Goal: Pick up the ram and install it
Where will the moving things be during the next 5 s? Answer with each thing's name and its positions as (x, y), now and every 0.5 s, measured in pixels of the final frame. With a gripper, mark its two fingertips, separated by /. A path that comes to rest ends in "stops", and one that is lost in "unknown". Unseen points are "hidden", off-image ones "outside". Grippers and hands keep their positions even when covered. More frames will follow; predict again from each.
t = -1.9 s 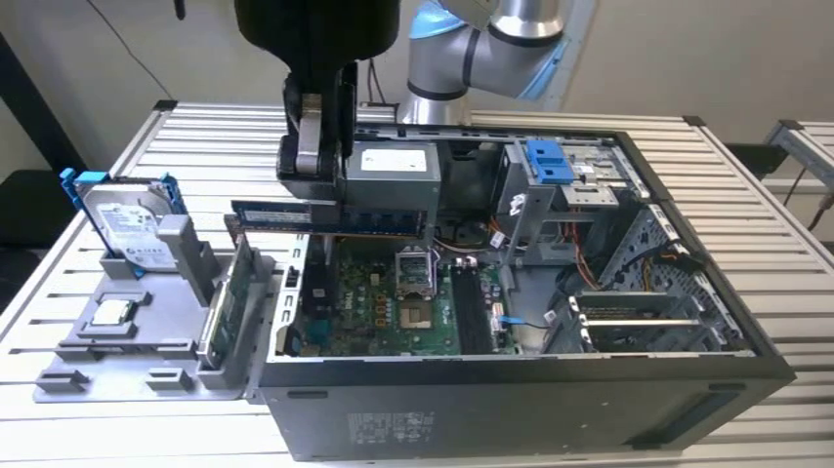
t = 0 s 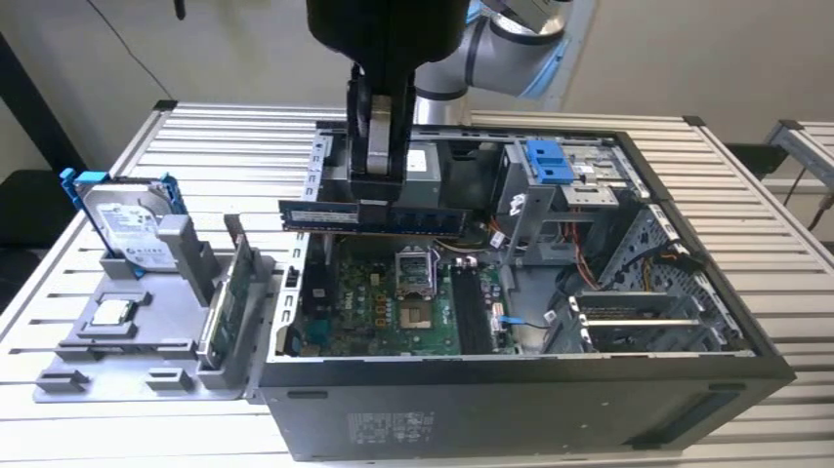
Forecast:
blue RAM stick: (374, 220) (386, 220) (398, 220) (410, 220) (421, 220) (431, 220) (443, 220) (454, 220) (464, 220) (474, 220) (485, 220)
gripper: (372, 219)/(372, 222) (383, 219)/(383, 222) (394, 218)/(394, 222) (405, 218)/(405, 222) (416, 218)/(417, 222) (429, 218)/(429, 222) (440, 218)/(440, 222) (450, 218)/(450, 222) (460, 218)/(460, 222) (470, 218)/(471, 221) (480, 218)/(480, 221)

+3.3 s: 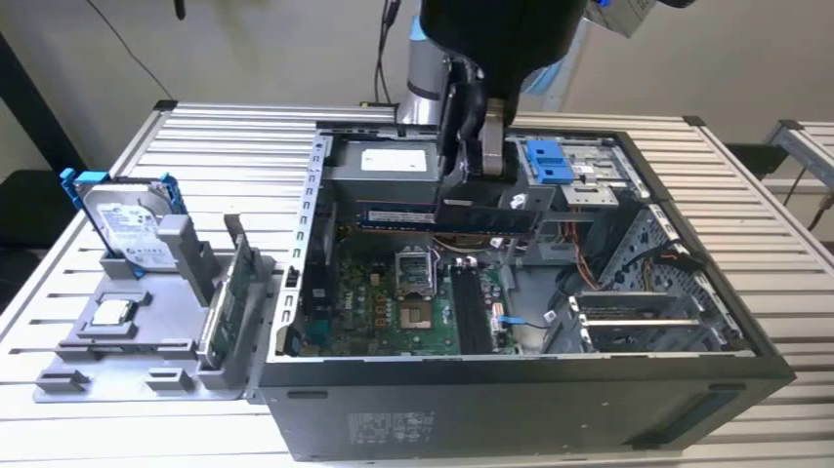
blue RAM stick: (450, 220) (460, 220) (470, 220) (481, 220) (491, 220) (500, 220) (505, 219) (505, 214) (502, 204) (499, 190) (496, 177)
gripper: (446, 218)/(446, 222) (456, 218)/(456, 222) (466, 218)/(466, 222) (476, 218)/(477, 221) (486, 218)/(487, 221) (498, 217)/(499, 221) (505, 217)/(506, 221) (505, 216)/(506, 220) (502, 206)/(503, 210) (498, 192)/(499, 195) (494, 178)/(495, 181)

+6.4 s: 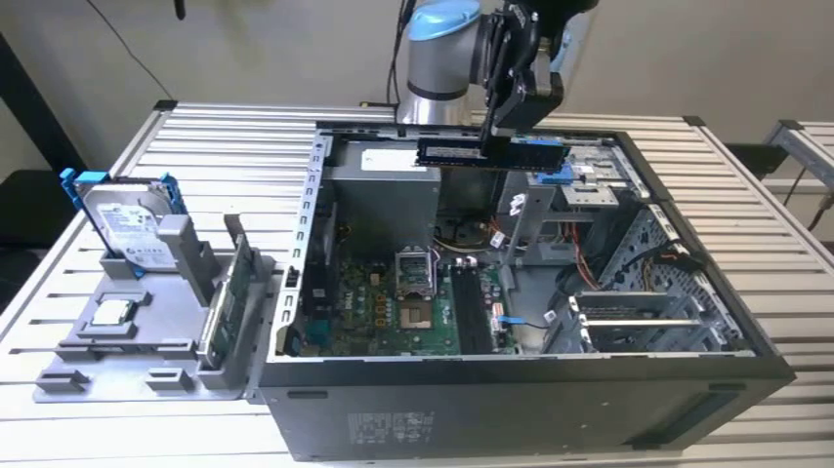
blue RAM stick: (493, 155) (498, 151) (504, 149) (508, 148) stops
gripper: (489, 154)/(490, 157) (494, 150)/(495, 152) (501, 147)/(502, 150) (505, 146)/(506, 148) stops

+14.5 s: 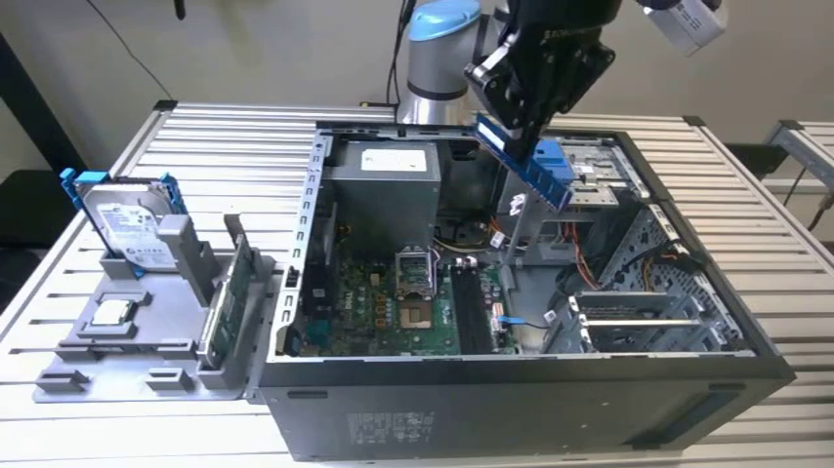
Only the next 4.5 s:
blue RAM stick: (521, 161) (521, 164) (521, 166) (520, 169) (520, 172) (519, 175) (518, 178) stops
gripper: (519, 157)/(515, 158) (519, 159)/(515, 160) (519, 162)/(515, 162) (519, 164)/(515, 164) (519, 165)/(515, 166) (520, 167)/(516, 167) (520, 169)/(516, 169) stops

